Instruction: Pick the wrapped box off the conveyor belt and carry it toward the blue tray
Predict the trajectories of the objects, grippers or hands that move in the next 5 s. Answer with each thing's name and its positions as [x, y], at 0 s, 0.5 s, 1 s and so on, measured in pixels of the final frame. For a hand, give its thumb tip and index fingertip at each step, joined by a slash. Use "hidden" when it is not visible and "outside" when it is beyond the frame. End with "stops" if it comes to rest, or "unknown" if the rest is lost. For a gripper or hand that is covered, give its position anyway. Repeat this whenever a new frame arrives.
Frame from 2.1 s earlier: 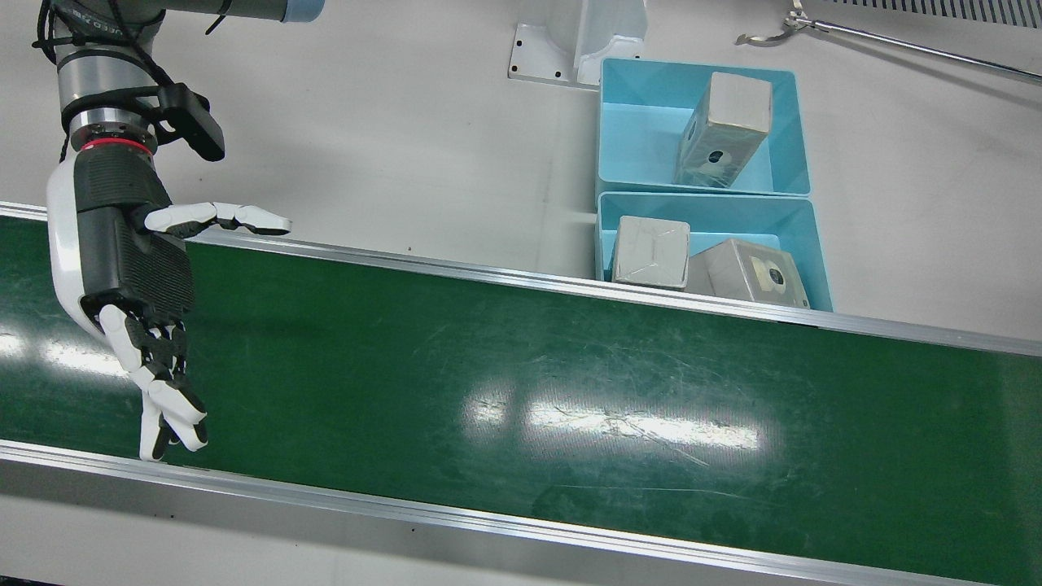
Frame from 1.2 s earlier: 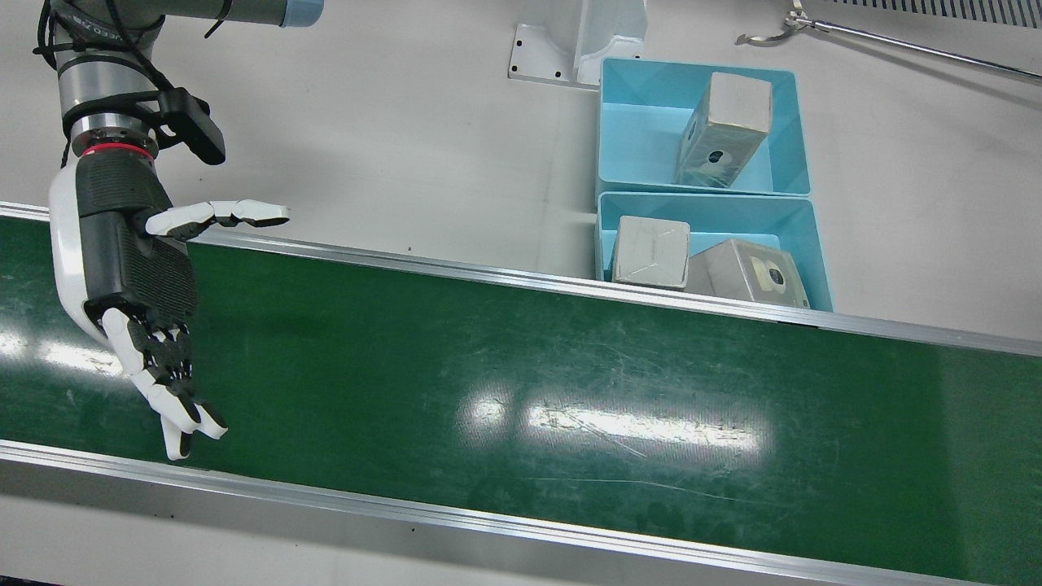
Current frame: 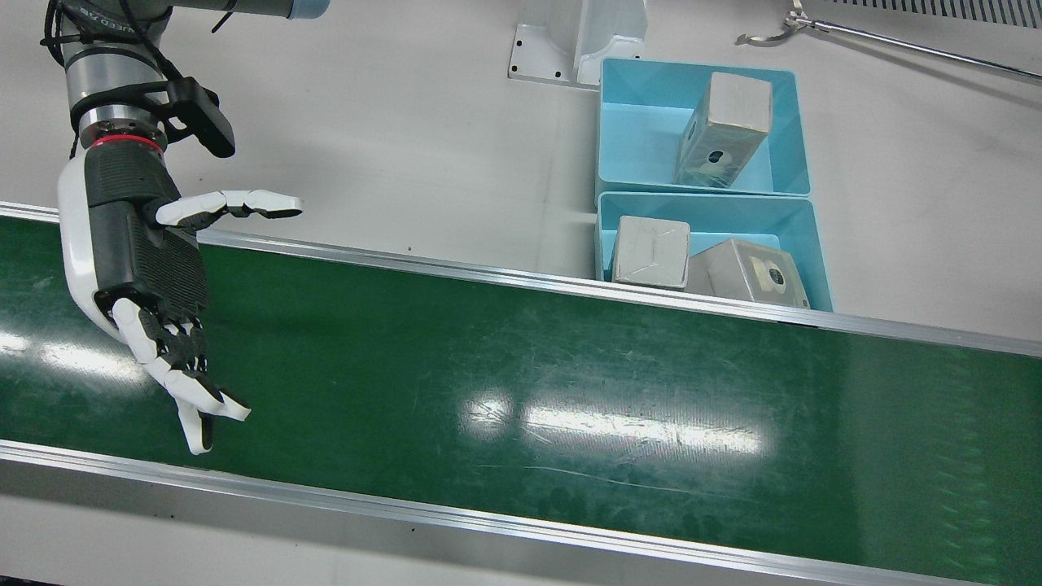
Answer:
plastic-wrapped white box: hidden hidden hidden hidden [1039, 449] [1031, 451] [1012, 443] [994, 436] [970, 429] [943, 423] [908, 417]
five-fingered robot hand: [301, 205]/[249, 412] [303, 203]/[251, 408] [306, 201]/[253, 405] [310, 202]/[261, 401] [315, 203]/[270, 398] [318, 199]/[273, 396] [321, 193]/[276, 393] [323, 188]/[279, 390] [340, 200]/[303, 396] [367, 226]/[343, 407] [389, 243]/[375, 420]

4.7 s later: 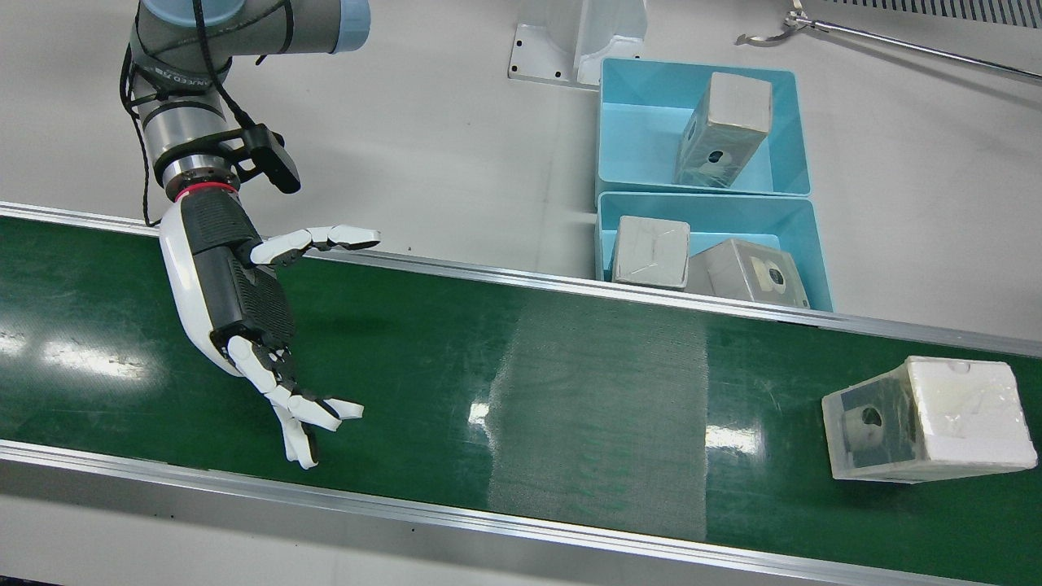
plastic-wrapped white box: [930, 420] [889, 414] [844, 408] [800, 402] [758, 396] [716, 390] [675, 385] [632, 379] [588, 373] [545, 367] [496, 361]
five-fingered robot hand: [379, 238]/[361, 412] [398, 247]/[387, 428] [392, 246]/[377, 430] [389, 248]/[372, 433] [394, 255]/[377, 437] [401, 257]/[386, 435] [409, 256]/[396, 430] [426, 259]/[413, 428] [444, 263]/[431, 426] [463, 267]/[450, 423] [471, 292]/[475, 446]

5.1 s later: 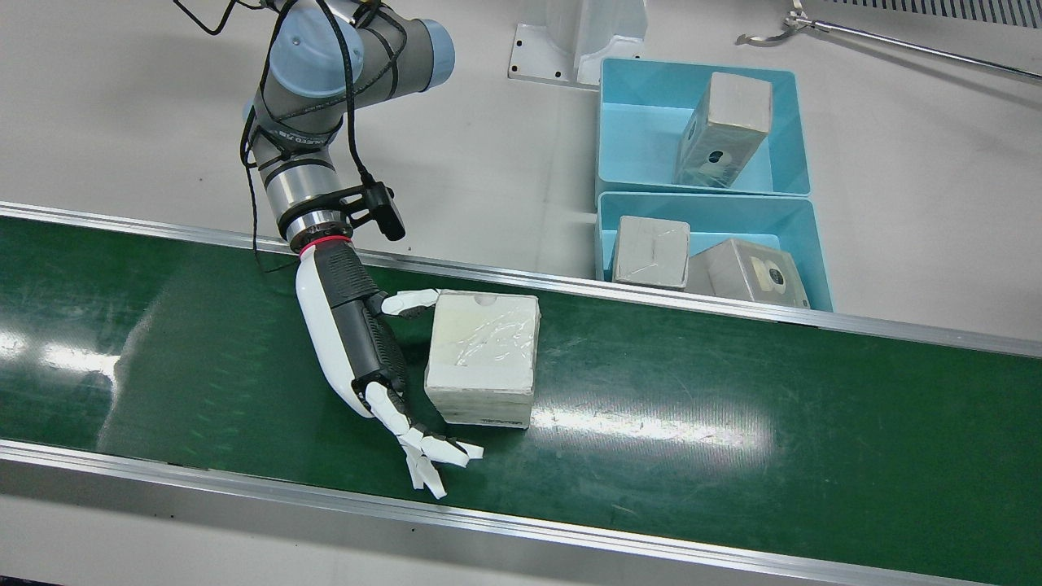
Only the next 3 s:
plastic-wrapped white box: [482, 360] [491, 315] [517, 262] [647, 160] [710, 160] [746, 203] [765, 226]
five-fingered robot hand: [474, 300]/[482, 453] [472, 270]/[488, 387] [488, 228]/[512, 317] [610, 116]/[637, 222] [669, 78]/[696, 212] [700, 71]/[728, 238] [718, 67]/[746, 252]

